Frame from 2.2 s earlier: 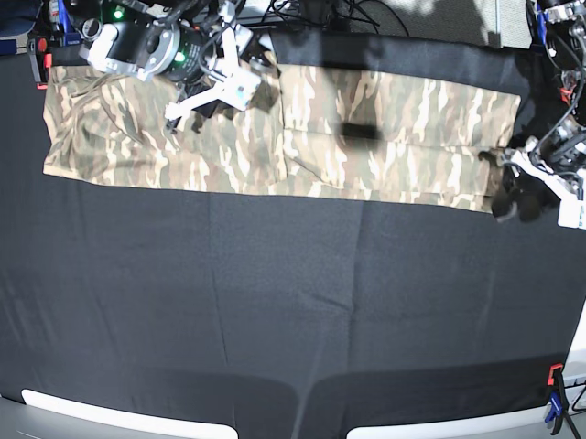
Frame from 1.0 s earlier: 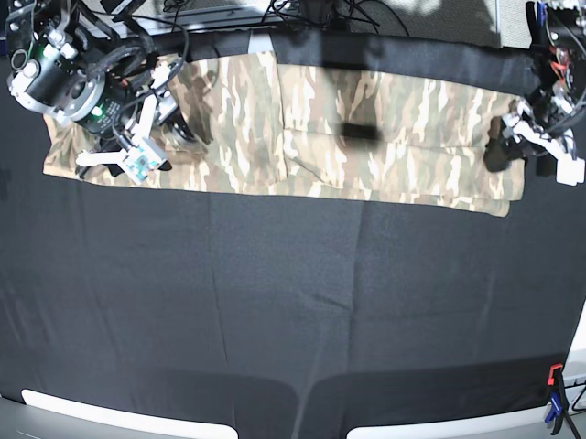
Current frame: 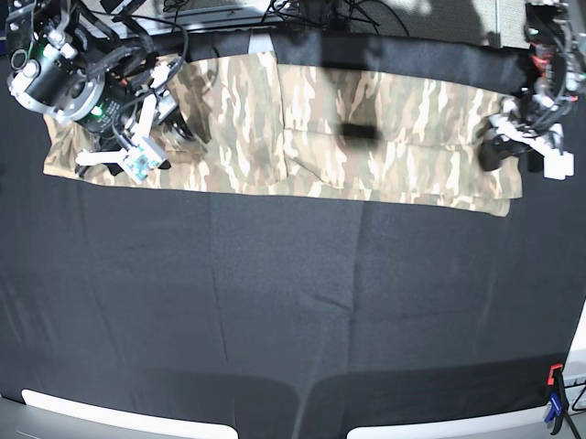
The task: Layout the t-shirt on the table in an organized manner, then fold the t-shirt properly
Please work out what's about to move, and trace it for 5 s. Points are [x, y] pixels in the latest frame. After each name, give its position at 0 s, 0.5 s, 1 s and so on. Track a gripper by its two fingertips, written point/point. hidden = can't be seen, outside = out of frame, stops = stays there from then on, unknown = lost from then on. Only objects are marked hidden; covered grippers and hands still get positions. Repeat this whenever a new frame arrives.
camouflage t-shirt: [278, 134] [288, 134] [324, 134] [302, 133] [275, 132] [268, 132] stops
robot's left gripper: [488, 161]/[475, 163] [510, 164]/[508, 164] [536, 175]/[535, 176] [445, 167]/[444, 167] [329, 148]/[327, 148] [324, 154]/[298, 143] [371, 201]/[344, 191] [428, 211]/[401, 203] [428, 211]/[401, 203] [433, 209]/[406, 202] [432, 208]/[405, 200]
robot's right gripper: [172, 159]/[149, 176] [157, 162]/[134, 179] [102, 163]/[79, 174] [105, 167]/[82, 178] [109, 168]/[87, 179] [110, 167]/[87, 178] [88, 165]/[66, 173] [86, 137]/[65, 141] [131, 128]/[112, 133] [98, 141]/[79, 145] [97, 154]/[84, 150]

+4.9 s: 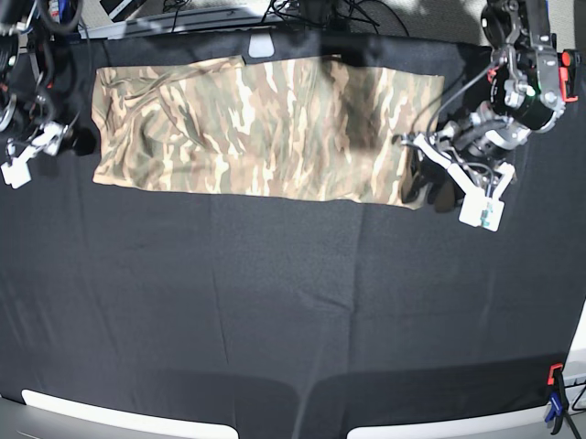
camouflage t-shirt: [268, 132] [268, 132] [268, 132] [268, 132] [270, 132] [270, 132] [267, 132] [268, 132] [270, 132] [264, 132] [254, 136]
robot's left gripper: [432, 207]/[405, 199] [433, 210]/[406, 203] [429, 196]/[403, 190] [429, 201]/[403, 194] [429, 201]/[403, 194] [429, 201]/[403, 194] [429, 201]/[403, 194] [429, 201]/[403, 194] [429, 201]/[403, 194] [429, 198]/[403, 191] [443, 198]/[417, 189]
robot's right gripper: [92, 151]/[76, 150] [113, 154]/[103, 149] [116, 158]/[108, 153] [115, 164]/[108, 159] [125, 153]/[116, 149] [143, 145]/[138, 144] [97, 148]/[87, 144] [123, 147]/[112, 145] [143, 151]/[134, 148] [140, 160]/[139, 160] [96, 171]/[96, 171]

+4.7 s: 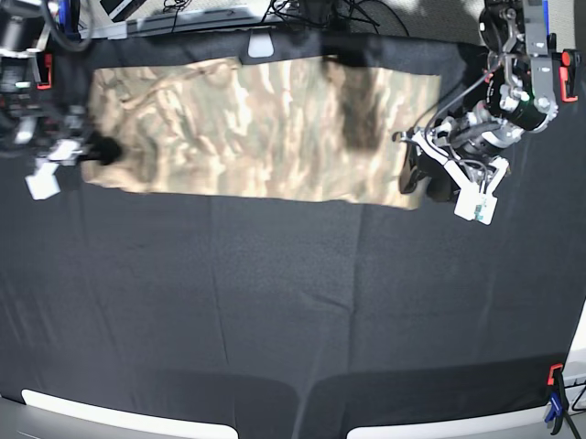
camouflage t-shirt: [262, 133] [249, 139] [272, 142] [314, 142] [344, 139] [368, 133] [338, 147] stops
robot's left gripper: [429, 198]/[403, 191] [449, 198]/[424, 190] [447, 196]/[421, 187] [447, 194]/[421, 186] [476, 196]/[451, 185] [505, 210]/[480, 202] [508, 210]/[483, 202] [507, 205]/[483, 197] [508, 208]/[484, 200] [462, 162]/[441, 148] [439, 111]/[419, 97]
robot's right gripper: [107, 164]/[106, 164] [95, 179]/[95, 179] [179, 215]/[179, 215] [324, 230]/[324, 230] [406, 221]/[405, 221] [480, 178]/[461, 202] [428, 208]/[400, 232] [445, 178]/[424, 210] [490, 148]/[474, 186] [334, 229]/[303, 254] [237, 226]/[205, 242]

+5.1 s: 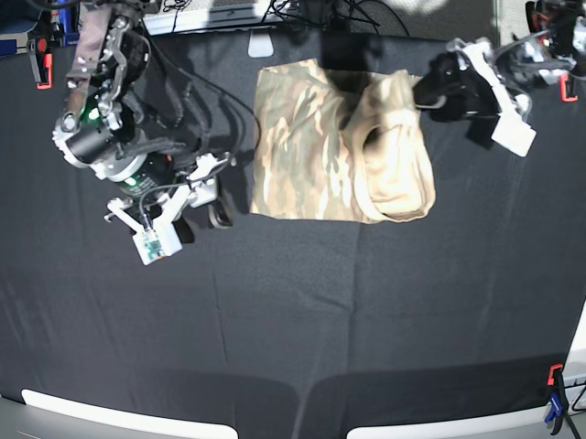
camouflage t-shirt: [341, 145] [341, 145] [354, 141] [365, 138] [361, 138] [358, 139] [350, 144] [354, 158] [368, 176] [373, 178] [375, 177]
robot's left gripper: [432, 111]/[413, 97] [419, 109]/[401, 95] [410, 99]/[401, 94] [456, 98]/[450, 95] [488, 150]/[473, 141] [395, 62]/[395, 62] [381, 85]/[381, 85] [412, 141]/[412, 141] [428, 202]/[428, 202] [436, 213]/[436, 213] [502, 155]/[502, 155]
robot's right gripper: [237, 226]/[206, 242] [242, 227]/[211, 243] [242, 225]/[210, 242] [255, 219]/[224, 238] [240, 235]/[226, 245] [305, 213]/[305, 213] [282, 213]/[282, 213] [280, 198]/[279, 198] [319, 149]/[318, 149] [349, 137]/[349, 137] [235, 138]/[234, 138]

